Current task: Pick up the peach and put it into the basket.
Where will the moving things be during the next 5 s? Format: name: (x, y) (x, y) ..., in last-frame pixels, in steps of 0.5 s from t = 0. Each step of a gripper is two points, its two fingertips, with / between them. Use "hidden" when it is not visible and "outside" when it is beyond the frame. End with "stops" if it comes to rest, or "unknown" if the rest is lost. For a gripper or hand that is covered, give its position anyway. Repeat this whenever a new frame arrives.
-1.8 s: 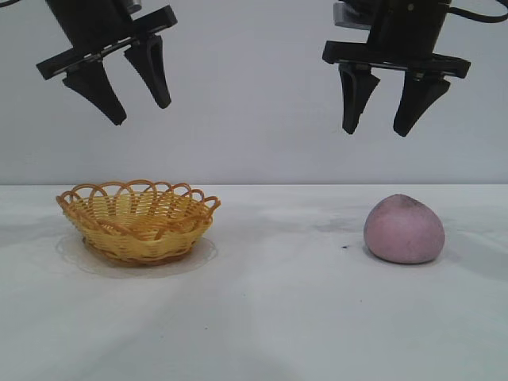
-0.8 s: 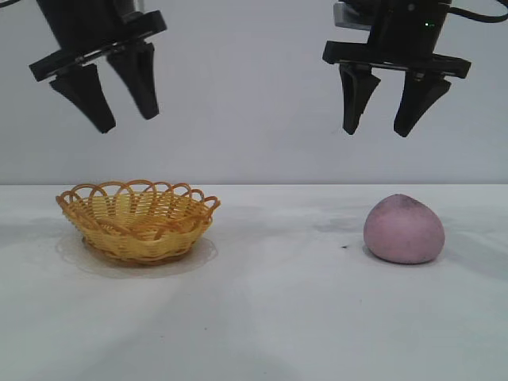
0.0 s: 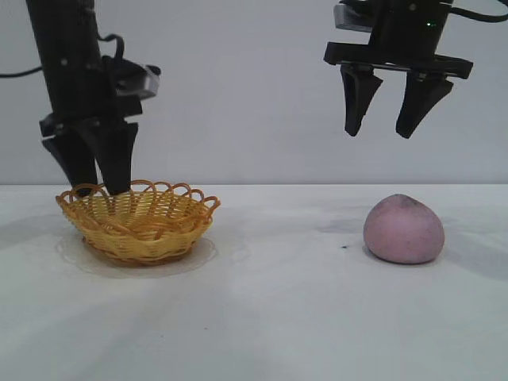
yellow wicker basket: (138, 222) (154, 219) (182, 180) (212, 185) (233, 217) (238, 228) stops
left gripper: (87, 195)/(119, 193) (98, 195)/(111, 193) (104, 163)/(118, 156) (120, 182)/(132, 170) (136, 209)/(152, 195) (121, 221)/(182, 180) (61, 213)/(138, 182) (8, 205)/(41, 200) outside outside outside

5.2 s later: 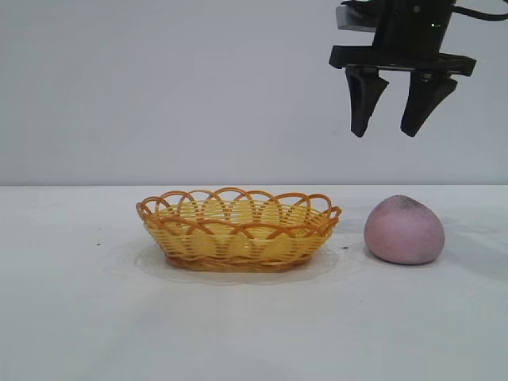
pink peach: (404, 230) (404, 230) (404, 230) (404, 230) (404, 230) (404, 230) (403, 229) (338, 119) (243, 176) (246, 208) (250, 218)
right gripper: (358, 136)/(409, 136) (362, 138)/(413, 137) (371, 142)/(422, 140) (380, 146)/(431, 144) (387, 161)/(438, 159) (390, 185)/(432, 183) (406, 214)/(423, 207) (335, 103)/(352, 93) (243, 158)/(259, 151) (234, 185)/(267, 184) (265, 162)/(325, 166)

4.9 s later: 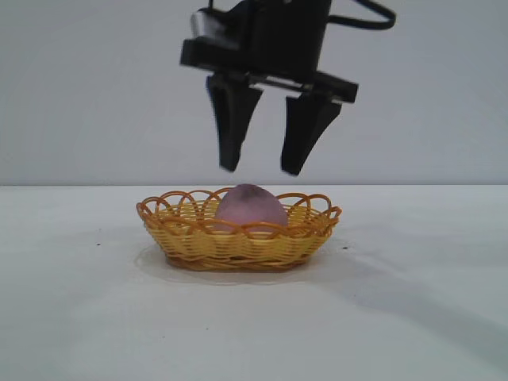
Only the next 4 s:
right gripper: (229, 169)/(291, 173) (379, 140)/(434, 143) (455, 138)/(499, 140) outside outside outside outside outside outside

